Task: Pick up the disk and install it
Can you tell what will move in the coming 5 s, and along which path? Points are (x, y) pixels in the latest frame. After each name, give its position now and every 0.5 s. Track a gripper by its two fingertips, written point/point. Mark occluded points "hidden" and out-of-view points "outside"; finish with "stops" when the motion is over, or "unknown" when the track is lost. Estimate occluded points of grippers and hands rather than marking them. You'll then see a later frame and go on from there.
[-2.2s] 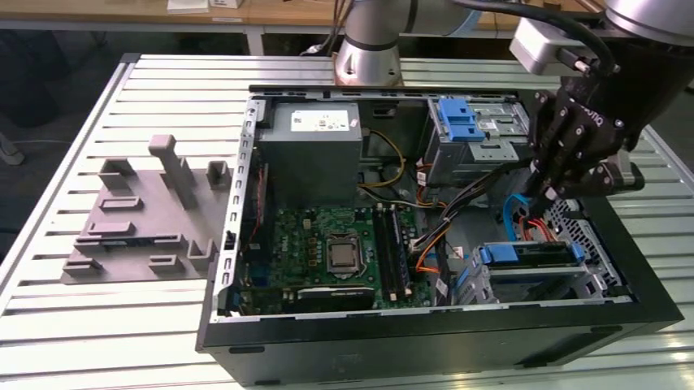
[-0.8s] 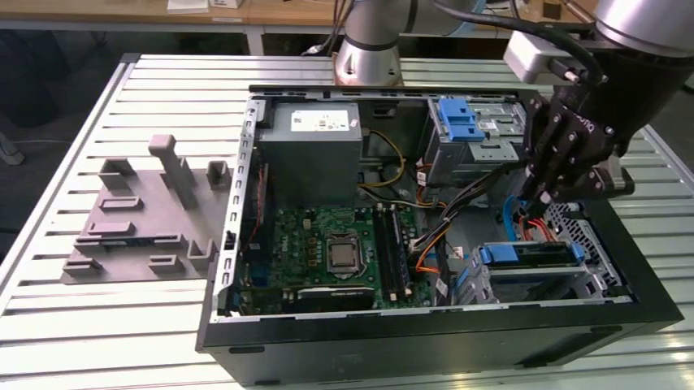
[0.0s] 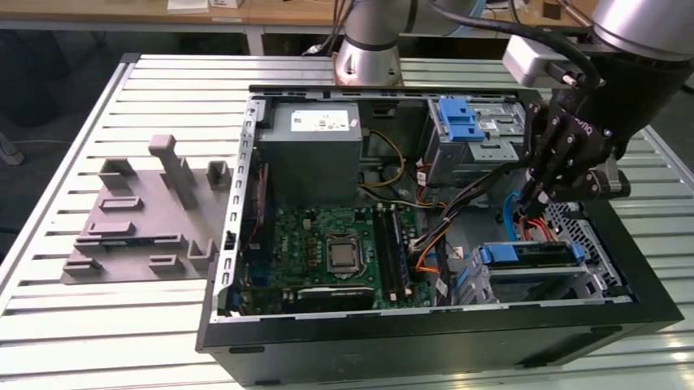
gripper: (524, 203)/(530, 213) (525, 205)/(528, 210) (525, 207)/(528, 212) (525, 212)/(528, 217) (526, 215)/(528, 221) (525, 216)/(528, 221) (525, 219)/(528, 224) (526, 224)/(529, 230) (527, 229)/(529, 234) (528, 234)/(531, 239) (528, 236)/(531, 241)

